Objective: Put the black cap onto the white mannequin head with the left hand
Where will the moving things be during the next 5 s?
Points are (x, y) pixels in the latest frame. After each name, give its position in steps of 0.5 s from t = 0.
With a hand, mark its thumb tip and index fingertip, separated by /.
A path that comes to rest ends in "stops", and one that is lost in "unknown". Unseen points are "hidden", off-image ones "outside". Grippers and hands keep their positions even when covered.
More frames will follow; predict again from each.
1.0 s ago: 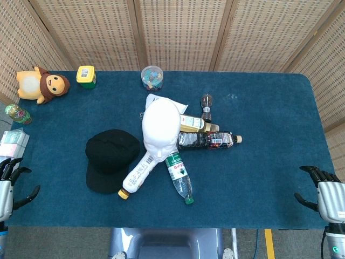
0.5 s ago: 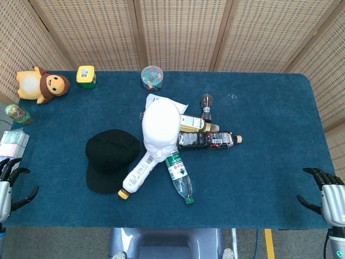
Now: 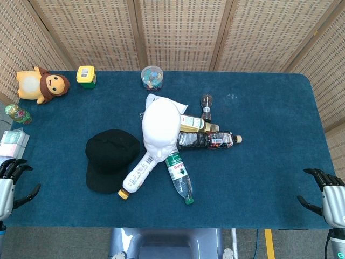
black cap: (111, 160) (111, 160) (111, 160) (111, 160) (111, 160) (111, 160) (111, 153) (114, 137) (116, 127) (114, 118) (109, 102)
left robot hand: (40, 185)/(32, 169) (64, 190)/(53, 188) (90, 193)/(81, 188) (97, 195)/(92, 188) (100, 195)/(94, 186) (101, 193)/(97, 182) (104, 185)/(99, 172) (105, 162)/(100, 149) (104, 146)/(102, 131) (100, 133)/(98, 121) (94, 119)/(90, 107)
right robot hand: (298, 196)/(303, 170) (299, 197)/(305, 171) (302, 199)/(310, 173) (306, 201)/(314, 175) (308, 202)/(317, 175) (311, 202)/(320, 176) (313, 203)/(323, 176) (312, 203)/(322, 176) (309, 201)/(318, 175) stops

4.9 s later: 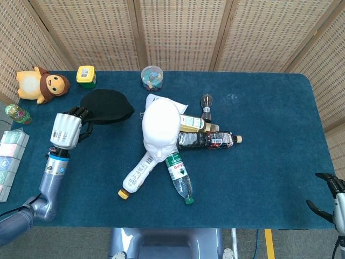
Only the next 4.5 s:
black cap: (106, 107) (120, 82) (163, 89) (163, 105) (161, 117) (160, 124) stops
left robot hand: (92, 122)/(88, 111) (101, 105)/(99, 91) (144, 112)/(144, 98) (147, 126)/(147, 115) (146, 140)/(147, 131) (144, 147)/(146, 137) (140, 149)/(146, 132) (122, 154)/(129, 132) (91, 165)/(94, 142) (60, 182)/(57, 166)
right robot hand: (307, 201)/(315, 174) (310, 202)/(320, 176) (316, 204)/(326, 178) (315, 204)/(326, 178) (314, 205)/(325, 179) (314, 205)/(325, 179) (315, 205)/(326, 179) (314, 204)/(325, 178) (309, 201)/(318, 175) (299, 196)/(305, 170)

